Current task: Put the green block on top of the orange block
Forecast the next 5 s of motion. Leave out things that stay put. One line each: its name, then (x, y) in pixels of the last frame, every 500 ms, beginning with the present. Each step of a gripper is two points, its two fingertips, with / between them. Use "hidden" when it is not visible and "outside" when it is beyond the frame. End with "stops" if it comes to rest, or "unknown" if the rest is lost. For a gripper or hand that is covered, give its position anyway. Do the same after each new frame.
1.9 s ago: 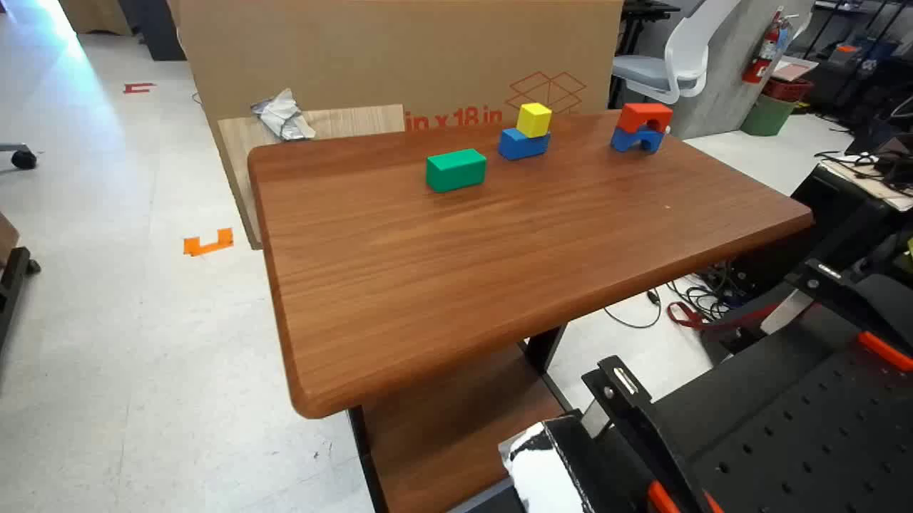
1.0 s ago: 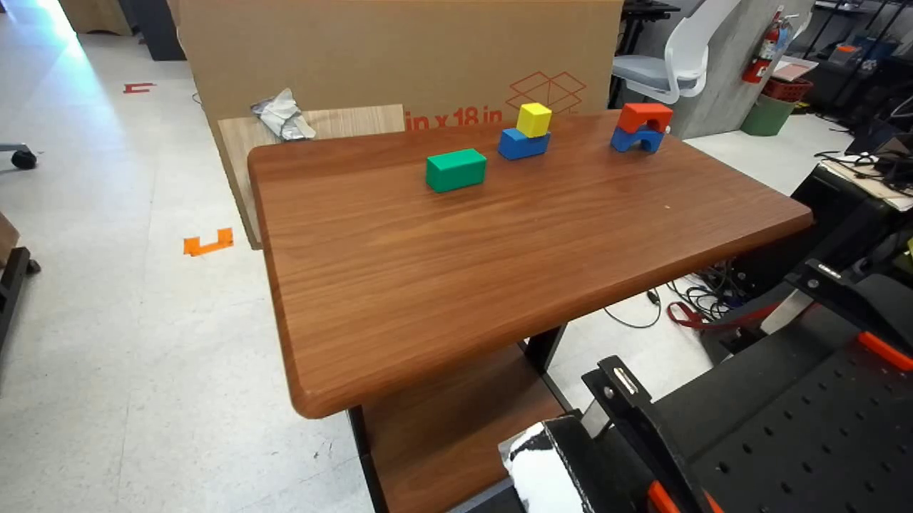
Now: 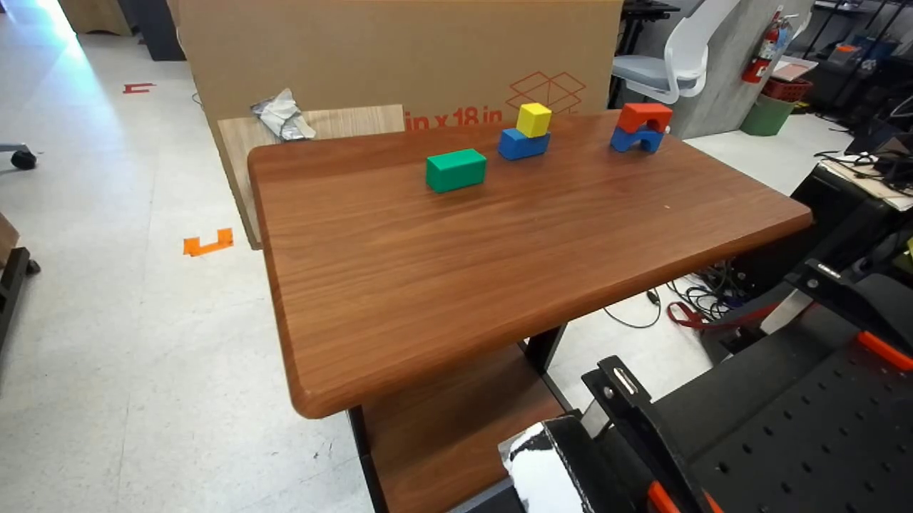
green rectangular block: (456, 170) (456, 170) (456, 170) (456, 170) (456, 170) (456, 170) (456, 170) (455, 167) (503, 151) (582, 122) (639, 88)
gripper: outside (720, 58)/(666, 90) (601, 119)/(539, 144) (520, 139)/(455, 159) (487, 151)/(422, 170) (483, 147)/(418, 165) (485, 155)/(421, 173) (474, 167)/(430, 180) (509, 147)/(467, 159) (603, 122)/(565, 130) (657, 91)/(619, 92)

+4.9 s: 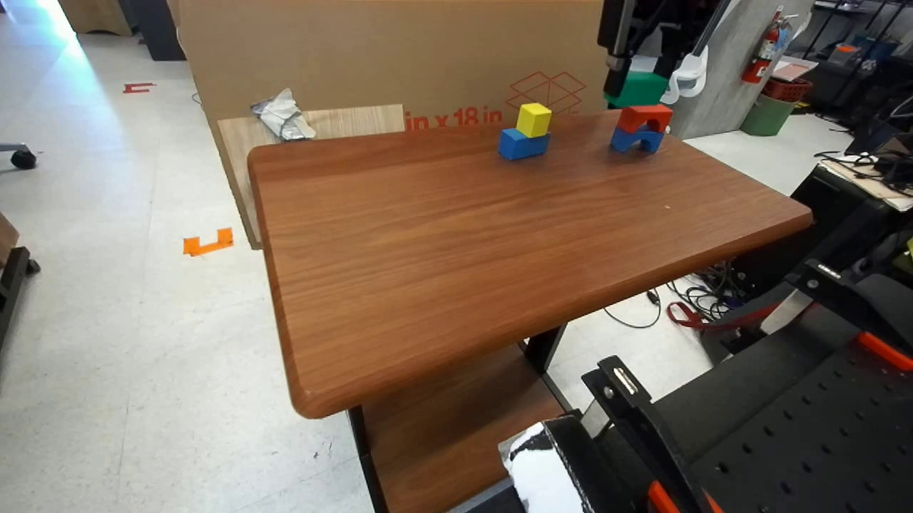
green rectangular block: (636, 90) (660, 80) (670, 78) (661, 85) (655, 91) stops
gripper: (653, 94)/(614, 96) (684, 77)/(645, 76) (688, 86)/(648, 85) (679, 91)/(640, 90) (673, 98)/(633, 97) (670, 101)/(631, 100) (678, 100)/(638, 99) (676, 96)/(636, 96) (674, 100)/(635, 99) (685, 90)/(627, 89) (700, 48)/(640, 49)

